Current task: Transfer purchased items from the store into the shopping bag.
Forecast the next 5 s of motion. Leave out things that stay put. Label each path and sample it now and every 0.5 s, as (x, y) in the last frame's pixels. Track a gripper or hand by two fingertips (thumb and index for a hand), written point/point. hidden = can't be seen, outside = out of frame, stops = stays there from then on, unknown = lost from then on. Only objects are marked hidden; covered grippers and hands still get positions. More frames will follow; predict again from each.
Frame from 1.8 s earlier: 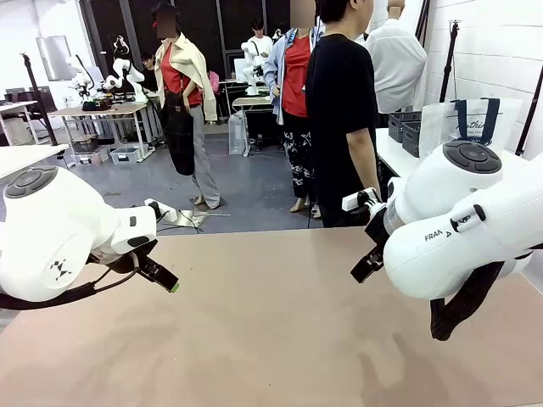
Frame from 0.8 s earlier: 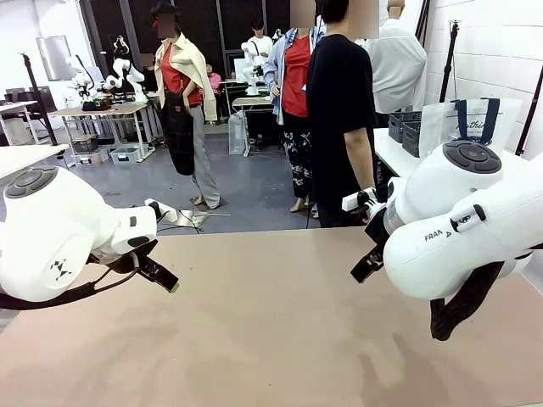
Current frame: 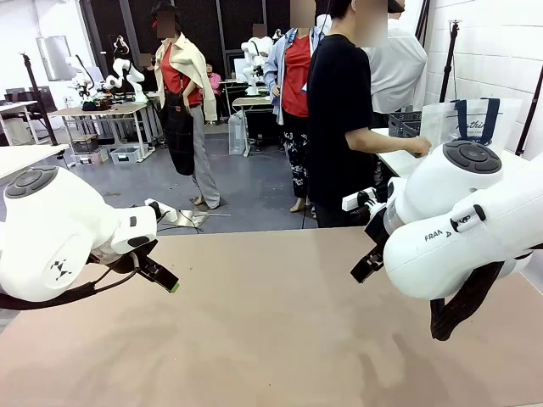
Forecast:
translucent white shopping bag with navy handles: (468, 137) (465, 139) (445, 134) (402, 144) (354, 158) (296, 203) (271, 236) (268, 250) stops
hand on the left: (428, 142)/(427, 153) (427, 139)/(437, 143) (409, 136)/(422, 134) (369, 143)/(379, 144) (324, 153)/(331, 158) (271, 177)/(273, 192) (251, 202)/(254, 223) (246, 222)/(249, 244) (244, 218)/(242, 237) (248, 208)/(245, 226) (252, 202)/(248, 219)
hand on the right: outside (407, 148)/(416, 153) (401, 142)/(410, 149) outside outside (311, 206)/(318, 226) (302, 228)/(307, 245) (302, 245)/(307, 262) (309, 205)/(319, 231) (339, 204)/(347, 223) (360, 212)/(365, 224)

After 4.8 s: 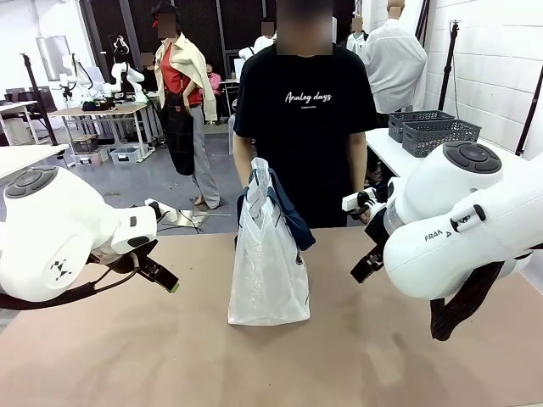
dark gray plastic basket: (440, 138) (440, 138) (440, 138) (440, 138) (440, 138) (440, 138) (440, 138) (440, 138) (441, 137) (453, 134) (480, 126)
hand on the left: (252, 202)/(248, 219) (252, 202)/(248, 219) (252, 209)/(249, 225) (280, 220)/(276, 234) (327, 232)/(321, 244) (365, 204)/(357, 215) (404, 170)/(401, 179) (426, 141)/(442, 143) (426, 141)/(441, 143) (434, 139)/(450, 140) (454, 136)/(471, 132)
hand on the right: (361, 212)/(366, 224) (359, 212)/(364, 225) (339, 204)/(343, 216) outside outside outside (409, 128)/(406, 145) (407, 133)/(406, 148) (407, 131)/(407, 146) (414, 125)/(416, 140) (433, 114)/(438, 128)
robot's left gripper: (174, 290)/(148, 273) (174, 290)/(148, 273) (174, 290)/(148, 273) (182, 272)/(154, 259) (204, 221)/(172, 217) (218, 203)/(186, 202) (228, 193)/(191, 200) (252, 184)/(214, 197) (255, 186)/(218, 201) (255, 194)/(220, 210) (257, 198)/(222, 213)
robot's right gripper: (384, 260)/(356, 280) (384, 260)/(356, 280) (384, 260)/(356, 280) (369, 244)/(340, 263) (353, 173)/(319, 183) (336, 154)/(301, 162) (327, 163)/(290, 167) (305, 171)/(265, 170) (295, 181)/(257, 180) (302, 188)/(263, 185) (300, 196)/(262, 193)

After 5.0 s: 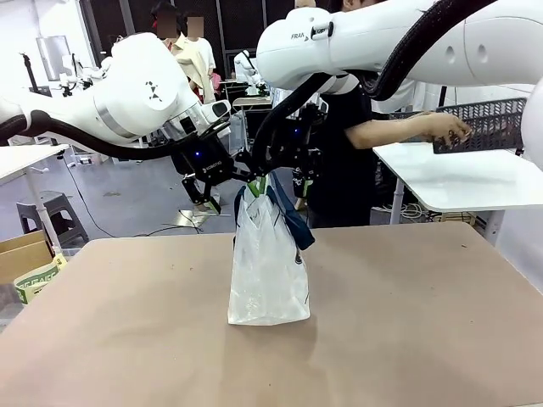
translucent white shopping bag with navy handles: (268, 253) (268, 253) (264, 251) (262, 249) (262, 248) (260, 247) stops
dark gray plastic basket: (480, 126) (450, 179) (434, 223) (435, 249) (439, 265) stops
brown spiral notebook: hidden (428, 204) (423, 226) (421, 250) (422, 265) (422, 265) (417, 243) (404, 216) (384, 190) (381, 185) (379, 194)
yellow-handled tool: hidden hidden hidden hidden (444, 293) (444, 293) (444, 293) (444, 293) (444, 293) (439, 293) (432, 291)
hand on the left: (454, 136)/(471, 132) (400, 168)/(413, 175) (374, 192)/(381, 212) (372, 209)/(376, 234) (372, 221)/(375, 248) (373, 221)/(375, 250) (384, 202)/(378, 227) (385, 181)/(379, 199) (363, 167)/(379, 183) (359, 163)/(380, 184) (357, 170)/(376, 192)
hand on the right: (433, 114)/(438, 128) (396, 159)/(405, 174) (396, 175)/(406, 191) (397, 193)/(409, 209) (399, 203)/(413, 220) (409, 211)/(437, 234) (413, 200)/(433, 215) (402, 183)/(410, 193) (413, 232)/(433, 243) (436, 270)/(466, 278) (431, 273)/(463, 282)
robot's left gripper: (257, 198)/(222, 213) (255, 201)/(225, 213) (243, 207)/(229, 212) (223, 213)/(222, 213) (220, 220)/(220, 220) stops
robot's right gripper: (300, 196)/(262, 193) (295, 199)/(263, 196) (286, 209)/(274, 207) (304, 212)/(304, 212) (319, 214)/(319, 214) stops

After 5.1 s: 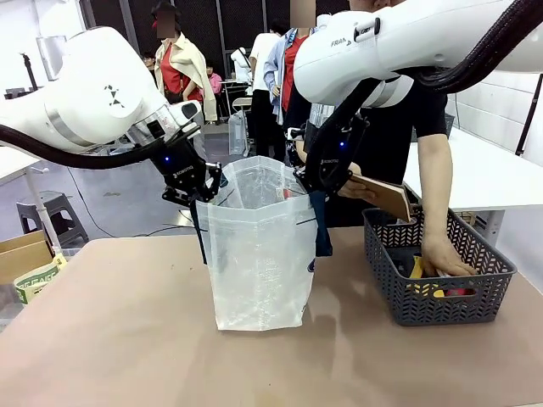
brown spiral notebook: (378, 196) (367, 180) (356, 164) (342, 157) (278, 136) (249, 141) (254, 172) (261, 231) (261, 287) stops
white marker with blue cap: (450, 281) (453, 282) (456, 282) (453, 260) (406, 188) (363, 168) (355, 169) (356, 170) hidden (259, 150) (256, 201)
red-capped marker: (456, 291) (453, 290) (450, 290) (445, 270) (394, 190) hidden hidden hidden hidden (247, 145) (243, 203)
hand on the left: (356, 171)/(375, 194) (356, 164)/(371, 181) (356, 156)/(367, 168) (324, 153)/(330, 169) (269, 123)/(258, 134) (237, 118)/(221, 131) (236, 148)/(220, 169) (246, 179)/(231, 205) (245, 166)/(233, 189) (230, 125)/(222, 146) (253, 145)/(247, 163)
hand on the right: (430, 274)/(462, 282) (437, 276)/(462, 284) (444, 279)/(462, 286) (438, 260)/(458, 264) (393, 185)/(403, 198) (357, 159)/(357, 177) (355, 160)/(350, 179) (350, 158)/(347, 175) (313, 145)/(311, 160) (250, 140)/(253, 157) (251, 194)/(272, 203)
robot's left gripper: (216, 217)/(216, 217) (205, 212)/(204, 212) (203, 219)/(202, 219) stops

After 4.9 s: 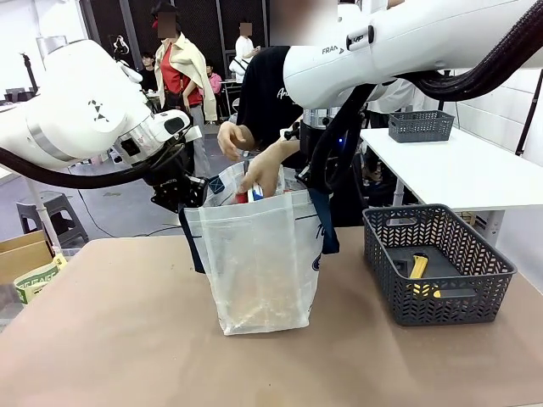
white marker with blue cap: (256, 193) (255, 231) (253, 268) (252, 305) stops
red-capped marker: (243, 194) (245, 237) (247, 281) (249, 324) stops
yellow utility knife: (417, 270) (417, 270) (417, 270) (417, 270) (423, 267) (425, 260) (431, 264) (429, 231) (392, 159) (346, 172) (300, 186)
yellow-handled tool: (428, 291) (428, 291) (428, 291) (428, 291) (428, 291) (430, 291) (440, 283) (435, 236) (397, 159) (350, 175) (303, 190)
small black stationery item: (402, 271) (402, 271) (402, 271) (402, 271) (402, 271) (403, 272) (407, 270) (411, 257) hidden hidden hidden
hand on the left: (243, 140)/(237, 158) (296, 165)/(288, 184) (348, 190)/(339, 210) (401, 215)/(389, 236) (405, 235)/(388, 253) (412, 253)/(397, 266) (416, 259)/(407, 276) (398, 225)/(397, 256) (308, 155)/(312, 167) (290, 164)/(282, 180) (273, 173)/(252, 193)
hand on the right: (240, 189)/(261, 198) (297, 213)/(317, 223) (353, 238)/(373, 248) (410, 262)/(428, 273) (415, 261)/(432, 274) (423, 263)/(441, 282) (428, 263)/(445, 281) (424, 227)/(434, 244) (399, 145)/(379, 165) (352, 153)/(340, 175) (304, 161)/(302, 186)

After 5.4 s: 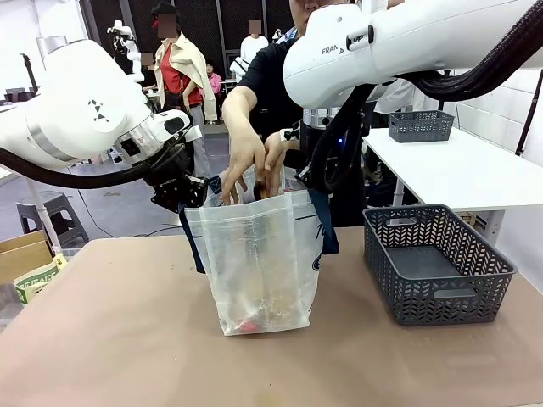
white marker with blue cap: (252, 305) (245, 307) (240, 309) stops
yellow utility knife: (263, 197) (259, 278) stops
yellow-handled tool: (265, 202) (256, 282) stops
small black stationery item: (255, 237) (278, 301) (271, 302) stops
black and red scissors: hidden hidden hidden (450, 303) (450, 297) (445, 237) (430, 204) hidden hidden hidden (265, 290)
hand on the left: (259, 180)/(228, 203) (272, 130)/(271, 144) (405, 209)/(396, 223) (435, 275)/(425, 290) (441, 274)/(433, 287) (431, 276)/(423, 292) (422, 204)/(429, 228) (334, 165)/(341, 180) (289, 155)/(290, 170) (273, 164)/(263, 187) (260, 172)/(242, 200)
hand on the right: (266, 168)/(271, 195) (327, 150)/(322, 161) (434, 243)/(453, 257) (443, 280)/(461, 294) (438, 272)/(451, 286) (439, 215)/(451, 223) (414, 192)/(425, 202) (352, 164)/(351, 175) (308, 144)/(305, 158) (277, 131)/(279, 148) (253, 120)/(258, 139)

